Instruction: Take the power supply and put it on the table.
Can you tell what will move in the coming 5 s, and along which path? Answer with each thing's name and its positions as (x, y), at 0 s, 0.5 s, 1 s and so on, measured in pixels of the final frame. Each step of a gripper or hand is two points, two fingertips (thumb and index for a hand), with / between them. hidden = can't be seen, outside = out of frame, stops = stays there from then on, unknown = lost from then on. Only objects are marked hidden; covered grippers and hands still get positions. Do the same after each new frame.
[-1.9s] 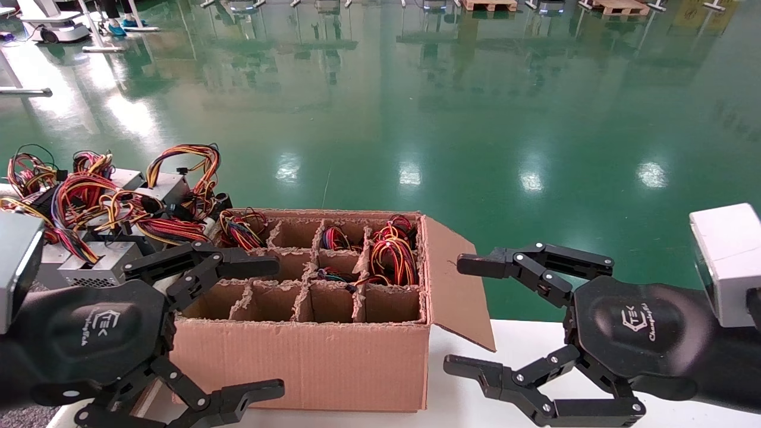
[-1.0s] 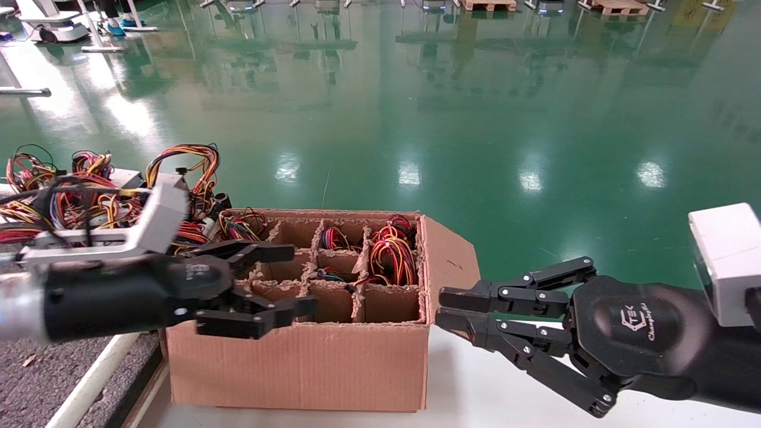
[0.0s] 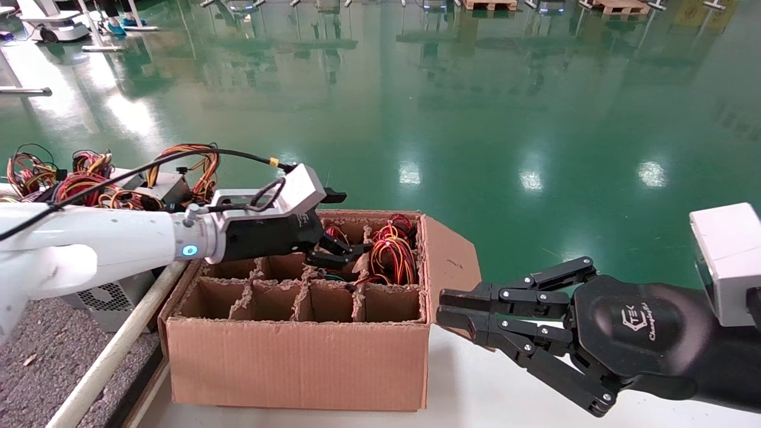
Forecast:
grey power supply with coloured cables: (391, 283) (391, 283) (391, 283) (391, 283) (391, 283) (392, 283) (391, 280) (388, 269) (381, 229) (372, 183) (315, 113)
left gripper: (346, 196)/(366, 248) (361, 200)/(382, 254) (375, 217)/(395, 272) (382, 226)/(396, 273) (380, 238)/(394, 267) (386, 244)/(394, 256) (387, 235)/(392, 245) (385, 204)/(390, 214) (369, 144)/(373, 154) (348, 78)/(353, 87) (335, 38)/(340, 48)
right gripper: (439, 298)/(436, 315) (446, 279)/(437, 339) (458, 264)/(445, 364) (465, 259)/(452, 374) stops

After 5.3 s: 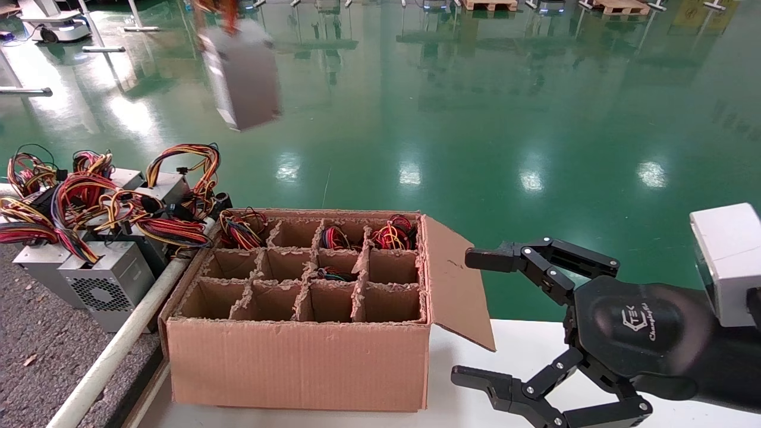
grey power supply with coloured cables: (237, 50) (93, 45) hidden hidden hidden hidden hidden hidden (4, 230) (5, 250) (6, 254)
human hand: outside outside outside outside outside outside outside outside outside (693, 187)/(702, 198) (679, 227)/(690, 244)

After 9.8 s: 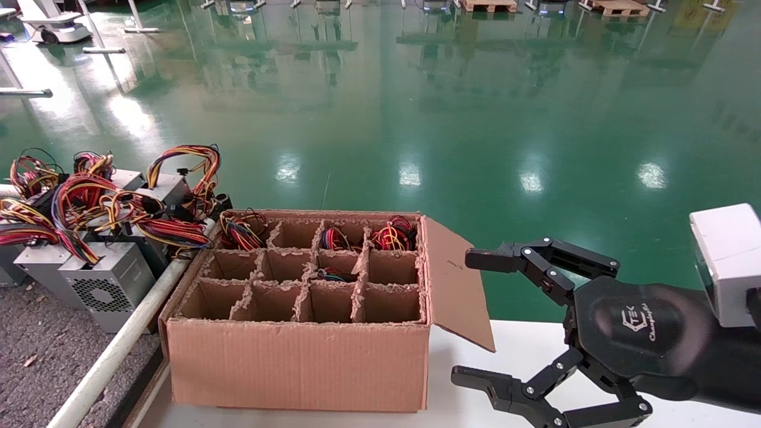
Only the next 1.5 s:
left gripper: outside (24, 0)/(78, 0) (122, 48)/(169, 85) (193, 101)/(227, 153)

